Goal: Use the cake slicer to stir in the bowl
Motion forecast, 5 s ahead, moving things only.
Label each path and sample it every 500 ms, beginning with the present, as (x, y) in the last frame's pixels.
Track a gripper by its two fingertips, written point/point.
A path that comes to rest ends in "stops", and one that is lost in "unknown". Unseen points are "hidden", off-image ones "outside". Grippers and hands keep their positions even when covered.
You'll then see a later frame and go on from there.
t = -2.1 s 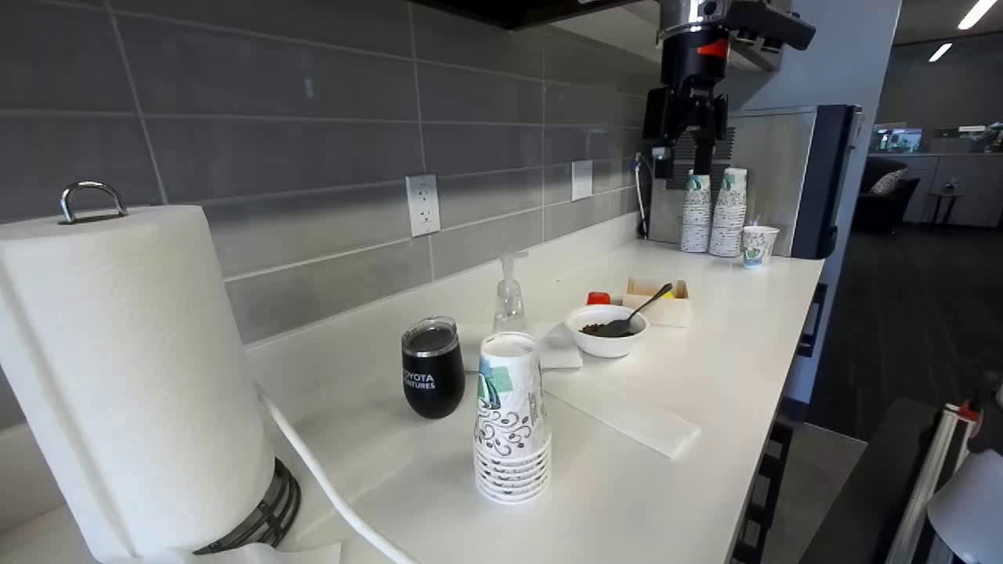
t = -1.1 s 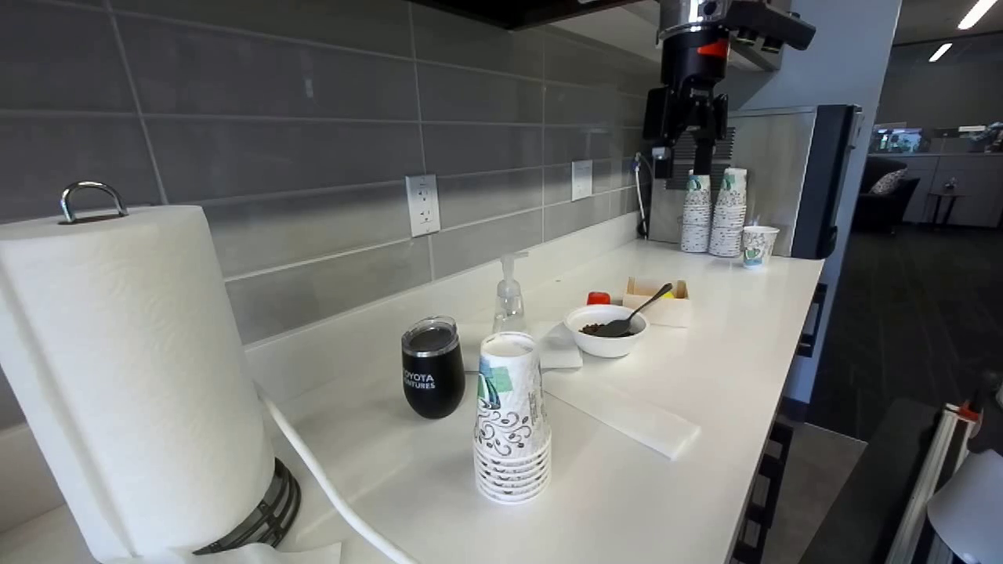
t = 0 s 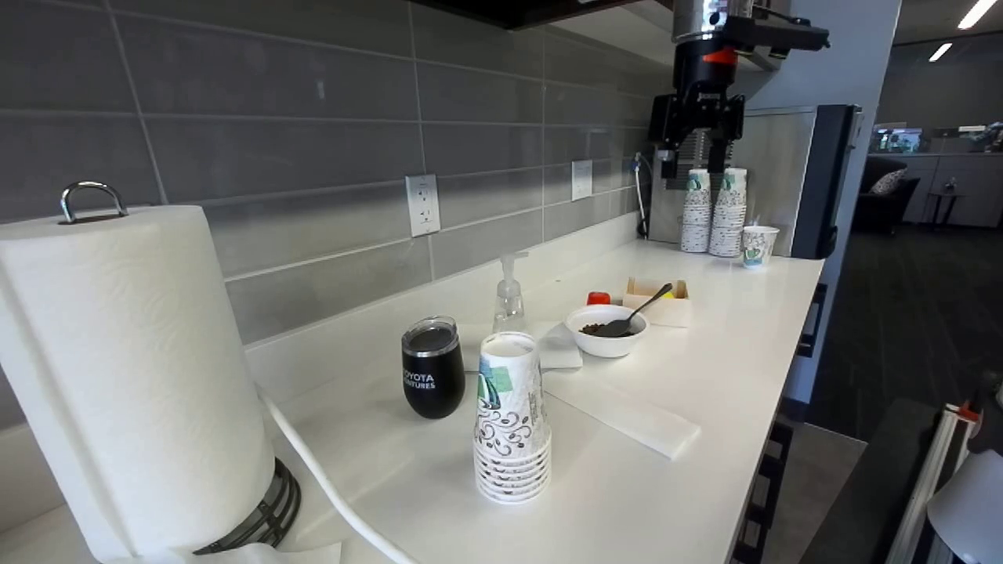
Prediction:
gripper: (713, 173)/(671, 179) (726, 191)/(675, 196) (714, 218)/(661, 217) (695, 243)/(645, 241) (684, 268)/(636, 265) (687, 277)/(640, 272) (688, 287)/(642, 280) (684, 295)/(639, 286) (688, 298)/(643, 289) (679, 302)/(656, 298) (667, 299)/(665, 299)

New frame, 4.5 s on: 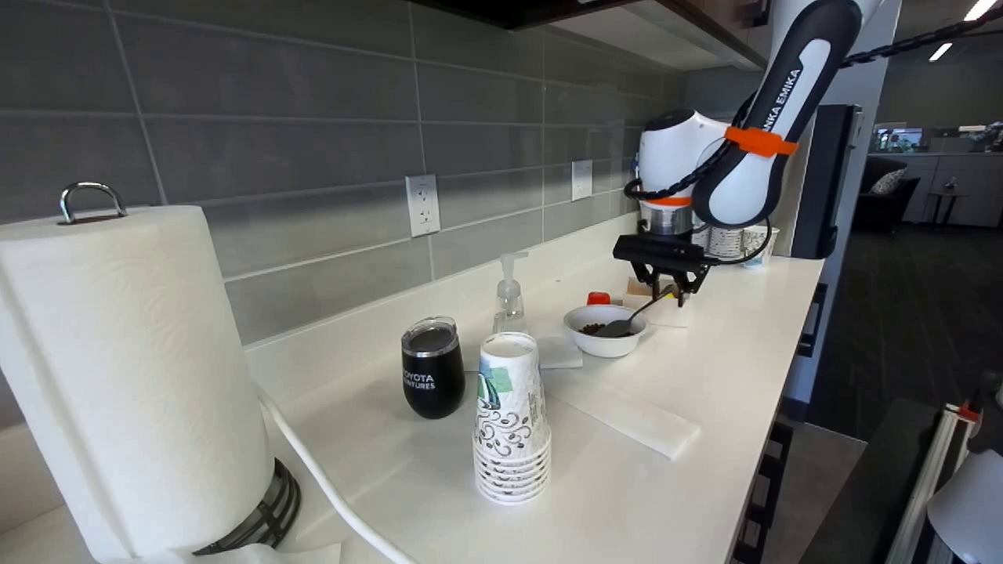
metal cake slicer: (635, 315) (638, 316) (640, 315) (638, 306) (650, 300) (661, 302) (652, 302) stops
white bowl of coffee beans: (605, 331) (616, 336) (626, 342) stops
gripper: (680, 302)/(655, 297) (667, 299)/(665, 299) (660, 291)/(658, 290) (652, 272)/(650, 272) (663, 255)/(661, 255) (672, 256)/(670, 256) (666, 252)/(664, 252) (657, 237)/(655, 237) (661, 230)/(659, 230) (660, 242)/(658, 242) (647, 251)/(645, 251)

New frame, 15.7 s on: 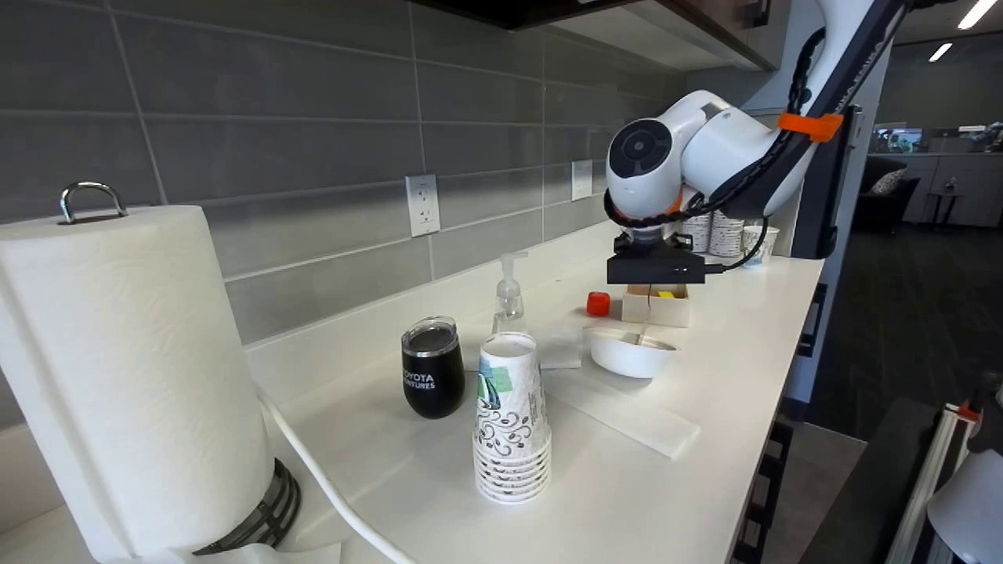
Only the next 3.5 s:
metal cake slicer: (646, 318) (655, 326) (650, 325) (635, 323) (643, 325) (649, 330) (654, 337) (659, 343)
white bowl of coffee beans: (630, 349) (643, 358) (645, 361) (652, 368) stops
gripper: (653, 262)/(651, 262) (659, 276)/(657, 276) (654, 272)/(652, 272) (636, 260)/(634, 260) (639, 265)/(637, 265) (649, 276)/(647, 276) (657, 283)/(654, 284) (672, 280)/(640, 286)

